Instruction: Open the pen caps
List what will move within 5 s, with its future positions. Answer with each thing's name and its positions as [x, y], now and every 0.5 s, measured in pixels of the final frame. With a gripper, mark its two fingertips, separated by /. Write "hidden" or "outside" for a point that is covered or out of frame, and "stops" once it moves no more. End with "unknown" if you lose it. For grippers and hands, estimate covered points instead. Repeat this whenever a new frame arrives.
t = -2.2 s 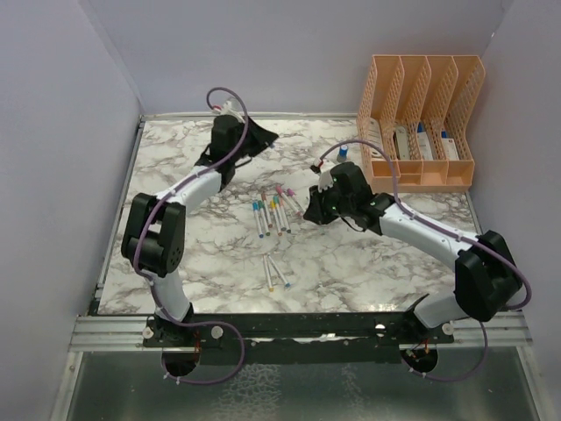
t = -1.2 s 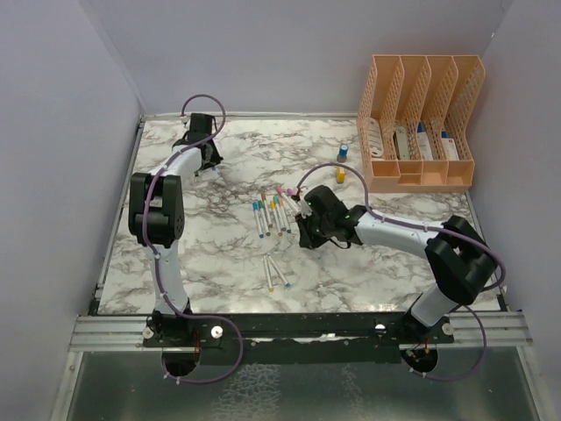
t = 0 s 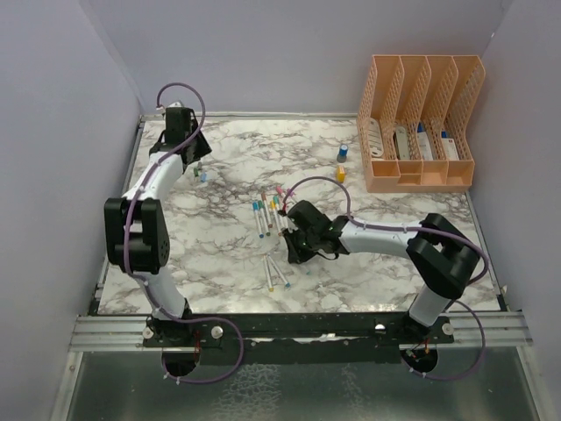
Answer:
white pen with light blue end: [300, 260] [286, 270] stops
white pen with magenta end: [298, 203] [298, 203] [298, 203] [298, 203] [298, 203] [299, 203] [302, 201] [299, 192] [297, 195] [297, 195] hidden
magenta pen cap: [290, 192] [290, 192] hidden [290, 192] [290, 192] [291, 192] [293, 188] [291, 180] [288, 183] hidden hidden
robot's left gripper: [197, 153]/[206, 148] [208, 172]/[216, 167] [220, 182]/[232, 174] [224, 183]/[244, 171] [225, 183]/[244, 170] [227, 183]/[246, 171] [250, 185]/[270, 174] [273, 178]/[292, 170] [284, 176]/[297, 170] [292, 174]/[294, 174] [296, 179]/[298, 178]
robot's right gripper: [290, 260]/[292, 259] [279, 265]/[291, 258] [288, 199]/[306, 191] [301, 200]/[315, 193] [299, 204]/[311, 198] [300, 204]/[304, 202] [303, 202]/[304, 201] [297, 190]/[298, 189] [295, 195]/[295, 195] [293, 195]/[294, 194] [287, 198]/[299, 191]

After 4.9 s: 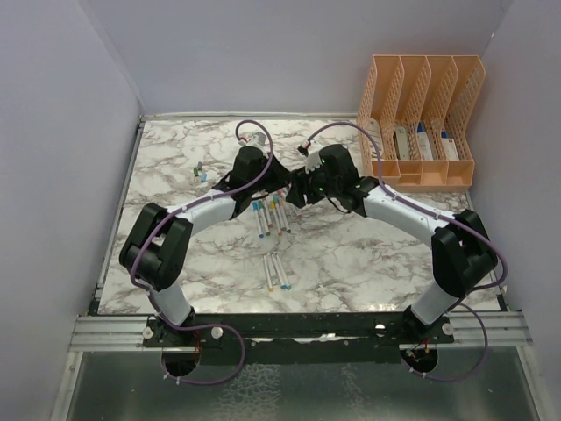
white pen with magenta end: hidden hidden hidden [321, 237] [321, 244] [318, 248] [312, 251] [301, 264] [296, 267] stops
robot's left gripper: [294, 177]/[296, 176] [301, 177]/[303, 176] [301, 175]/[302, 174] [259, 131]/[261, 129] [231, 161]/[234, 160] [215, 168]/[217, 167] [210, 178]/[218, 176] [205, 177]/[219, 172] [211, 178]/[225, 171] [222, 187]/[244, 175] [223, 183]/[244, 170]
robot's right gripper: [287, 198]/[299, 191] [288, 196]/[296, 192] [293, 196]/[295, 195] [310, 232]/[312, 231] [309, 240]/[310, 239] [308, 244]/[310, 243] [302, 249]/[304, 248] [290, 260]/[294, 258] [280, 232]/[294, 225] [292, 195]/[305, 188] [289, 201]/[300, 195]

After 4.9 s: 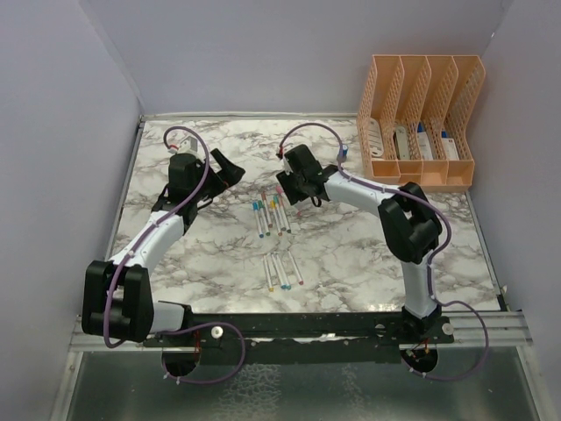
white pen with pink end: [288, 201] [288, 201] [296, 199] [298, 196] [296, 194] [295, 192] [297, 192] [301, 193] [304, 194] [306, 194] [317, 221]
robot's left gripper: [223, 183]/[244, 170] [223, 183]/[244, 170] [232, 185]/[253, 173] [266, 186]/[286, 175] [276, 178]/[294, 168] [287, 174]/[294, 170] [293, 173]/[295, 172] [300, 178]/[302, 177] [302, 174]/[304, 173] [297, 172]/[299, 171] [248, 137]/[250, 136]
robot's right gripper: [290, 198]/[301, 191] [289, 203]/[296, 199] [294, 199]/[296, 198] [298, 186]/[300, 185] [295, 195]/[296, 195] [292, 193]/[294, 192] [293, 195]/[294, 195] [286, 197]/[299, 190] [291, 194]/[294, 192] [292, 194]/[293, 193] [304, 227]/[306, 226]

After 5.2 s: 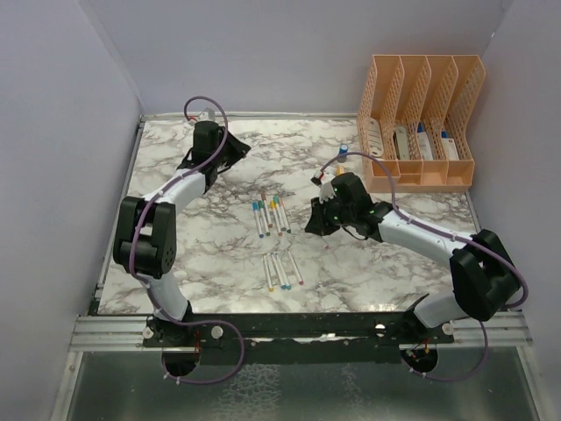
white pen with pink end: [323, 234] [323, 241] [318, 251] [309, 262] stops
pink pen cap: hidden hidden [220, 182] hidden hidden [206, 163] [206, 163] [206, 163] hidden hidden [206, 163]
white pen with dark green end: [285, 215] [285, 215] [285, 215] [285, 215] [285, 215] [285, 215] [285, 215] [287, 214] [294, 210] [299, 205] [296, 201]
peach pen cap: [281, 201] [281, 201] [281, 201] [281, 201] [281, 201] hidden hidden hidden hidden [292, 193] [289, 189]
robot's left gripper: [245, 149]/[247, 147] [223, 172]/[226, 170] [212, 178]/[220, 173] [209, 171]/[220, 164] [214, 168]/[229, 157] [221, 180]/[239, 166] [222, 181]/[239, 168] [222, 182]/[239, 168] [227, 183]/[244, 170] [263, 185]/[282, 175] [276, 188]/[294, 180]
robot's right gripper: [307, 228]/[309, 228] [310, 234]/[311, 233] [307, 247]/[309, 246] [298, 257]/[304, 255] [285, 231]/[299, 225] [282, 217]/[296, 210] [284, 219]/[296, 214] [285, 219]/[293, 215] [291, 212]/[292, 212] [298, 202]/[299, 201] [291, 200]/[292, 200]

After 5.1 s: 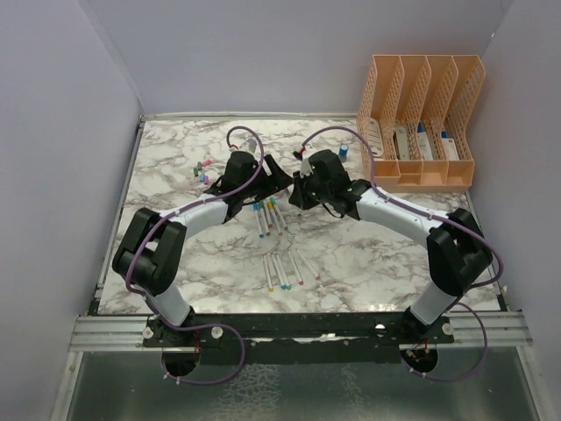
white pen with dark green end: [295, 200] [293, 203] [291, 204] [291, 204] [294, 204] [299, 206] [305, 210] [311, 215] [319, 234] [322, 243] [326, 251]
robot's left gripper: [278, 189]/[294, 181] [283, 187]/[292, 183] [287, 185]/[289, 184] [288, 184]/[290, 183] [294, 184]/[296, 183] [298, 182]/[300, 181] [298, 183]/[300, 181] [304, 177]/[306, 176] [272, 152]/[274, 150] [264, 170]/[266, 168] [245, 169]/[247, 167]
robot's right gripper: [291, 200]/[292, 200] [287, 204]/[288, 203] [287, 205]/[288, 205] [282, 209]/[293, 203] [280, 209]/[293, 201] [284, 203]/[288, 201] [287, 203]/[290, 202] [294, 200]/[296, 199] [309, 231]/[311, 230] [320, 243]/[323, 242] [318, 252]/[321, 251]

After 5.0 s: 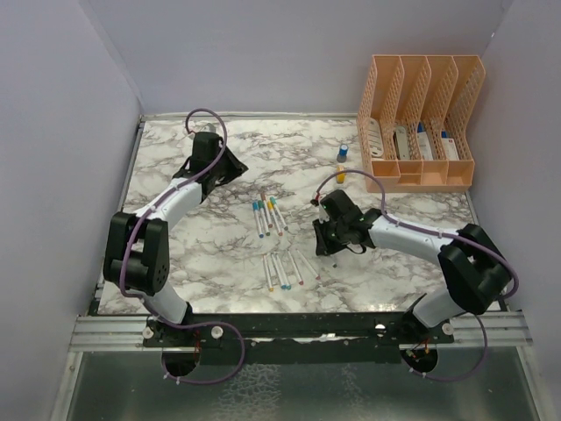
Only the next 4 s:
white pen with dark green end: [326, 252] [322, 258] stops
white pen with teal cap: [280, 214] [280, 214] [280, 214] [280, 214] [280, 214] [280, 214] [280, 213] [281, 212] [289, 205]
robot's left gripper: [244, 169]/[246, 168] [238, 177]/[240, 175] [223, 175]/[225, 173] [215, 180]/[220, 177] [208, 186]/[217, 179] [204, 166]/[221, 151] [205, 174]/[222, 159] [214, 176]/[231, 161] [252, 190]/[271, 177]
robot's right gripper: [318, 252]/[320, 251] [312, 255]/[320, 252] [299, 238]/[313, 231] [290, 227]/[305, 220] [283, 222]/[298, 214] [280, 221]/[293, 214] [279, 219]/[287, 215] [284, 216]/[285, 215] [290, 209]/[291, 208]

